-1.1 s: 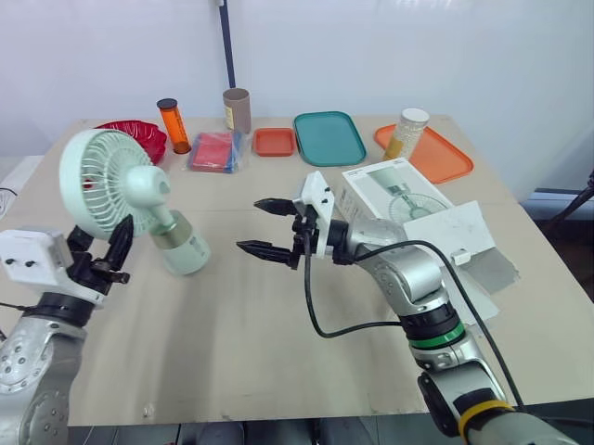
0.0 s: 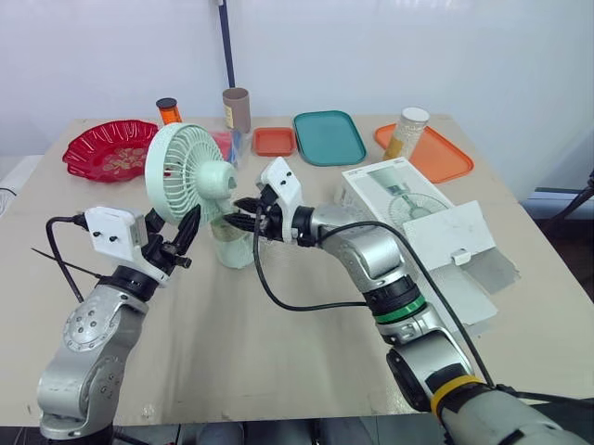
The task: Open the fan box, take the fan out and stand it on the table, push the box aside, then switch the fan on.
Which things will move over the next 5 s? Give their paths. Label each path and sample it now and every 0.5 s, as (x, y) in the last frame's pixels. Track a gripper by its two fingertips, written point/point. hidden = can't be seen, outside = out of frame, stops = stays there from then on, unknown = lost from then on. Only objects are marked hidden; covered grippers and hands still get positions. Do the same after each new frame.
mint green desk fan: (200, 190) (205, 191) (209, 193) (215, 187) (247, 193) (260, 245) (258, 254) stops
left gripper: (167, 204)/(200, 205) (172, 205)/(203, 206) (177, 206)/(207, 208) (154, 204)/(200, 218) (125, 224)/(146, 233) (192, 253)/(196, 255) (233, 275)/(236, 278) (253, 284)/(256, 287) (255, 286)/(258, 289) (253, 286)/(256, 290) (250, 285)/(253, 288)
right gripper: (233, 203)/(222, 217) (229, 203)/(221, 216) (226, 204)/(220, 215) (231, 198)/(226, 210) (261, 207)/(256, 218) (269, 256)/(266, 268) (269, 263)/(267, 276) stops

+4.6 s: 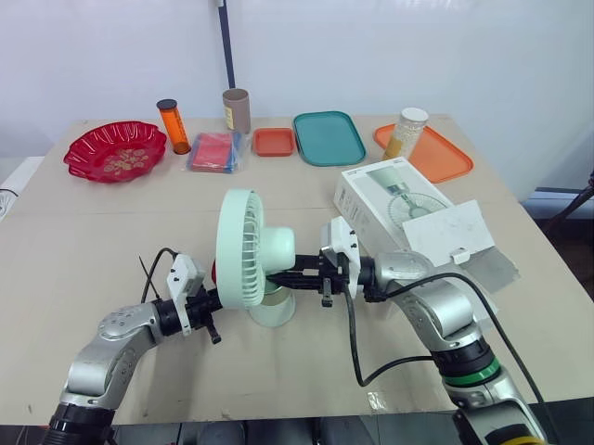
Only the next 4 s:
mint green desk fan: (255, 257) (257, 256) (258, 256) (274, 243) (277, 215) (260, 201) (251, 201) stops
left gripper: (252, 286)/(255, 290) (249, 284)/(252, 288) (246, 282)/(249, 286) (221, 264)/(225, 270) (192, 257)/(210, 273) (182, 260)/(209, 282) (184, 260)/(211, 283) (190, 259)/(216, 284) (195, 251)/(219, 279)
right gripper: (266, 265)/(265, 277) (268, 265)/(266, 277) (269, 264)/(267, 276) (284, 253)/(282, 264) (288, 227)/(284, 238) (272, 213)/(267, 225) (269, 210)/(262, 232) (285, 207)/(274, 244) (328, 210)/(310, 248)

